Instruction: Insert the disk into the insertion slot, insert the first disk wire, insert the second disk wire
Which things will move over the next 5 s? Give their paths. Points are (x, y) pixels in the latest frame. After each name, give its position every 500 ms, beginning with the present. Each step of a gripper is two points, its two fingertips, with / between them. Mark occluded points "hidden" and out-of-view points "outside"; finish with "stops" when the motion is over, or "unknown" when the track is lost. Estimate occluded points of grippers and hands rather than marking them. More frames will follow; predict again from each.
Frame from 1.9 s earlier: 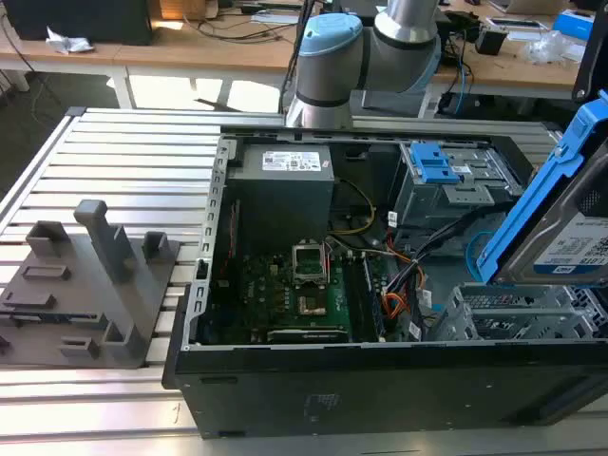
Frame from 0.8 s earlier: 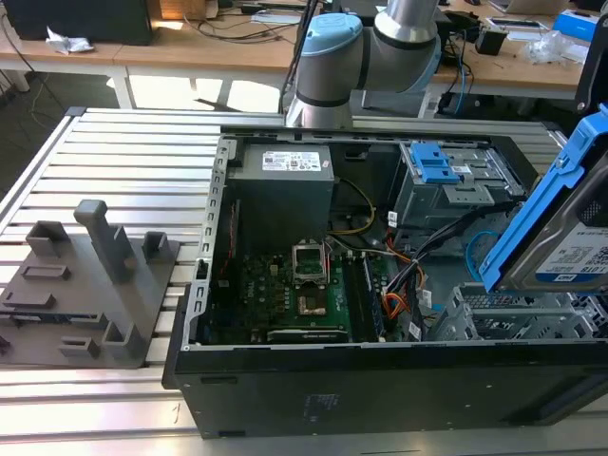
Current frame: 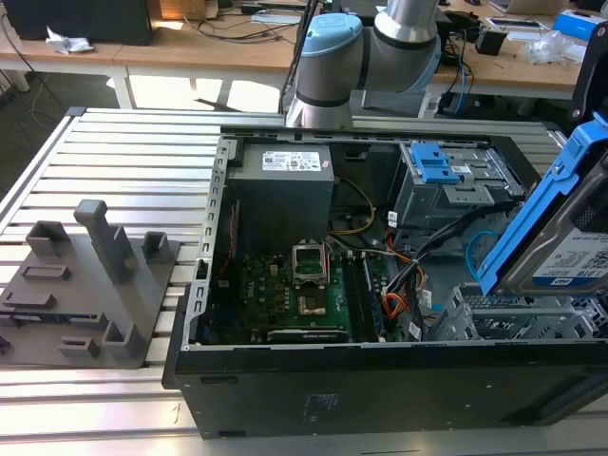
hard disk in blue caddy: (595, 217) (593, 219) (590, 222) (588, 226) (585, 230) (580, 237) (578, 240) (578, 237) (579, 230) stops
gripper: (566, 198)/(587, 225) (565, 200)/(585, 227) (563, 203)/(583, 229) (560, 206)/(581, 233) (558, 210)/(578, 236) (553, 216)/(572, 243) (550, 221)/(569, 248) (552, 216)/(570, 242) (551, 210)/(570, 234) (553, 205)/(570, 229) (554, 204)/(572, 228)

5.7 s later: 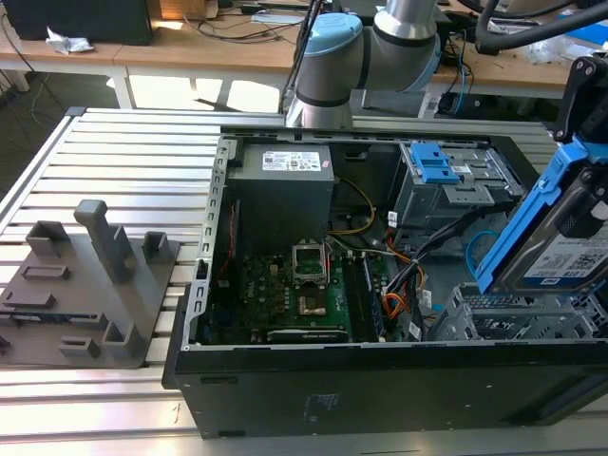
hard disk in blue caddy: (581, 227) (578, 231) (574, 236) (571, 240) (568, 242) (564, 242) (562, 243) (559, 246) (556, 250) (553, 255) (550, 260)
gripper: (554, 206)/(572, 230) (551, 209)/(569, 233) (548, 214)/(565, 238) (545, 221)/(561, 245) (543, 224)/(559, 247) (538, 223)/(554, 246) (535, 223)/(550, 245) (533, 227)/(548, 249) (529, 232)/(543, 254) (526, 237)/(540, 259) (523, 241)/(537, 263)

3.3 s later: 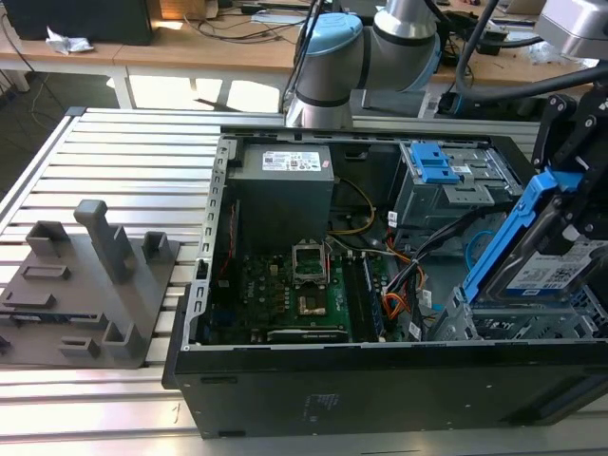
hard disk in blue caddy: (561, 244) (557, 249) (554, 253) (551, 258) (548, 262) (538, 275) (524, 292) (509, 309) (497, 323) stops
gripper: (534, 225)/(549, 247) (531, 229)/(546, 252) (527, 235)/(541, 257) (524, 240)/(537, 262) (522, 242)/(536, 264) (519, 246)/(533, 268) (519, 246)/(533, 268) (518, 242)/(535, 271) (522, 252)/(529, 263) (526, 257)/(526, 257) (526, 257)/(526, 257)

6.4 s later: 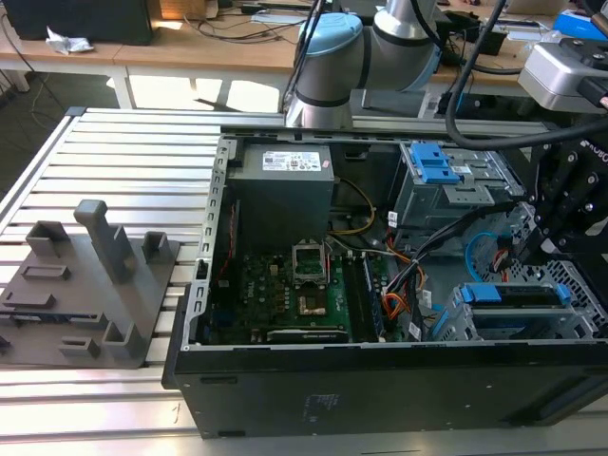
gripper: (532, 256)/(532, 257) (545, 251)/(545, 252) (547, 241)/(548, 242) (535, 216)/(536, 216) (532, 221)/(532, 221) (532, 226)/(532, 226) (531, 230)/(531, 230) (531, 230)/(531, 231) (531, 230)/(531, 231) (528, 226)/(534, 235) (526, 226)/(535, 239)

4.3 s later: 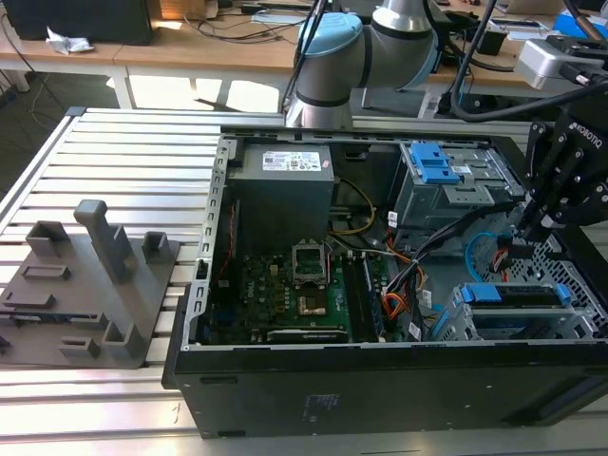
gripper: (529, 228)/(532, 233) (526, 224)/(535, 238) (525, 230)/(534, 244) (523, 237)/(531, 250) (520, 242)/(528, 255) (518, 245)/(527, 258) (518, 246)/(527, 259) (521, 250)/(524, 255) (521, 250)/(524, 255) (523, 253)/(526, 257) (528, 262)/(532, 267)

